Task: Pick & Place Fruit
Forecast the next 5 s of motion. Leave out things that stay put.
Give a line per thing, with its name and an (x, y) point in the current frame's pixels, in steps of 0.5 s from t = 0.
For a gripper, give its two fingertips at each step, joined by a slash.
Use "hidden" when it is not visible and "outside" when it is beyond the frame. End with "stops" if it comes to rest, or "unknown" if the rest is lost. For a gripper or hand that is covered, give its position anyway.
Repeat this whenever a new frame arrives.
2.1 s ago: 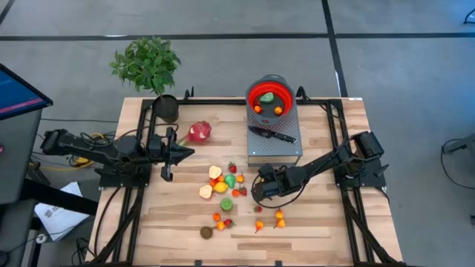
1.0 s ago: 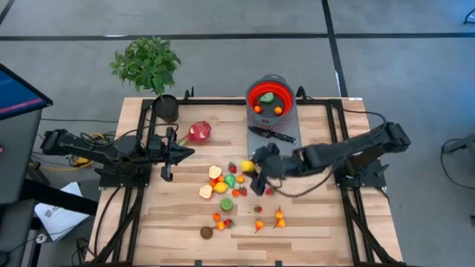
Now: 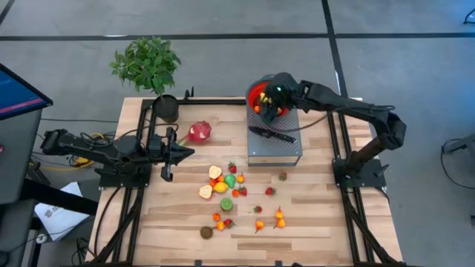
yellow lemon: (265, 98) (266, 102) (266, 109) stops
robot's right gripper: (262, 104)/(268, 96) (265, 106)/(270, 97) (266, 104)/(269, 99) (273, 131)/(274, 131) (269, 165)/(269, 164) (280, 183)/(280, 183) (272, 195)/(272, 195) (271, 196)/(271, 196) (270, 191)/(270, 191) (270, 196)/(271, 188) (270, 201)/(272, 186)

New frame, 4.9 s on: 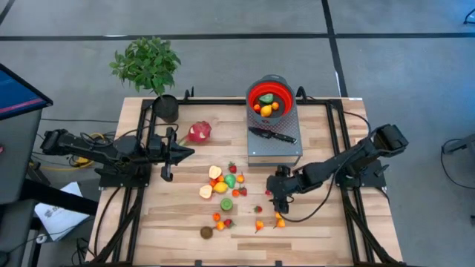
red strawberry: (270, 191) hidden hidden hidden hidden hidden hidden hidden hidden (265, 97) (265, 100)
robot's right gripper: (270, 201)/(271, 185) (269, 201)/(271, 187) (269, 198)/(270, 187) (269, 196)/(270, 190) (268, 197)/(268, 191) (260, 196)/(260, 189) (252, 184)/(251, 177) (252, 154)/(251, 146) (258, 119)/(258, 112) (265, 103)/(265, 97) (265, 104)/(265, 98)

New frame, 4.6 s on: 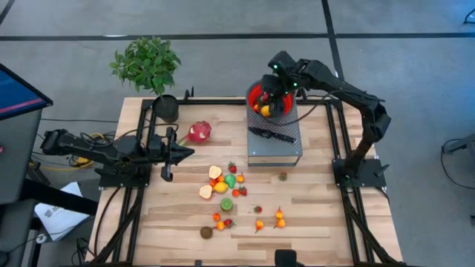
red strawberry: (265, 97) (265, 101) (264, 104) stops
robot's right gripper: (264, 102)/(265, 96) (264, 105)/(264, 99) (264, 106)/(265, 98) (269, 99)/(270, 92) (270, 108)/(270, 108) (271, 137)/(271, 137) (281, 162)/(281, 162) (286, 187)/(286, 187) (287, 198)/(287, 198) (289, 208)/(289, 208) (286, 206)/(286, 206)

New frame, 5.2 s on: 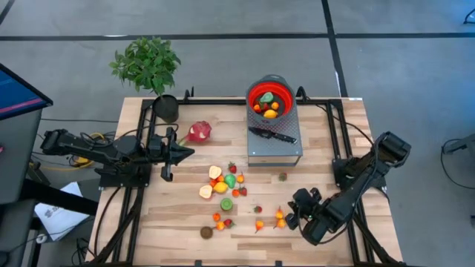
robot's right gripper: (289, 203)/(289, 203) (286, 201)/(286, 201) (283, 193)/(283, 192) (278, 193)/(286, 186) (274, 187)/(285, 180) (277, 190)/(287, 184) (283, 186)/(294, 180) (279, 181)/(290, 175) (276, 175)/(287, 170) (277, 178)/(287, 172) (279, 176)/(284, 174)

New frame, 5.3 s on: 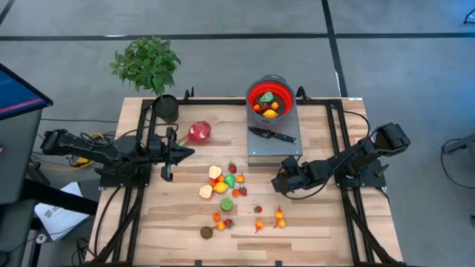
dark strawberry with green leaves: (283, 177) (281, 179) (268, 182) (261, 164) (262, 126) (267, 97) (269, 94) (265, 97) (265, 99) (268, 103) (269, 105)
robot's right gripper: (279, 176)/(284, 174) (278, 183)/(282, 180) (262, 188)/(266, 184) (262, 169)/(265, 163) (261, 129)/(264, 123) (270, 102)/(273, 97) (270, 96)/(272, 91) (267, 103)/(268, 97) (266, 104)/(268, 97) (265, 102)/(268, 93) (265, 100)/(265, 96)

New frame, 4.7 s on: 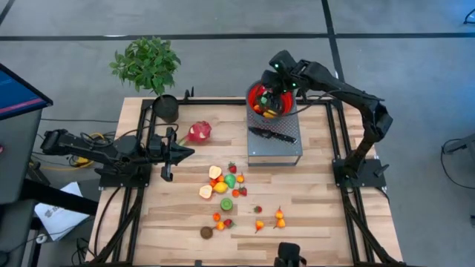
robot's right gripper: (263, 96)/(265, 89) (266, 103)/(266, 102) (272, 113)/(272, 113) (277, 137)/(277, 137) (279, 156)/(279, 156) (279, 164)/(279, 164) (279, 172)/(279, 172) (273, 193)/(273, 193) (269, 210)/(269, 210) (279, 209)/(279, 209) (279, 211)/(280, 211)

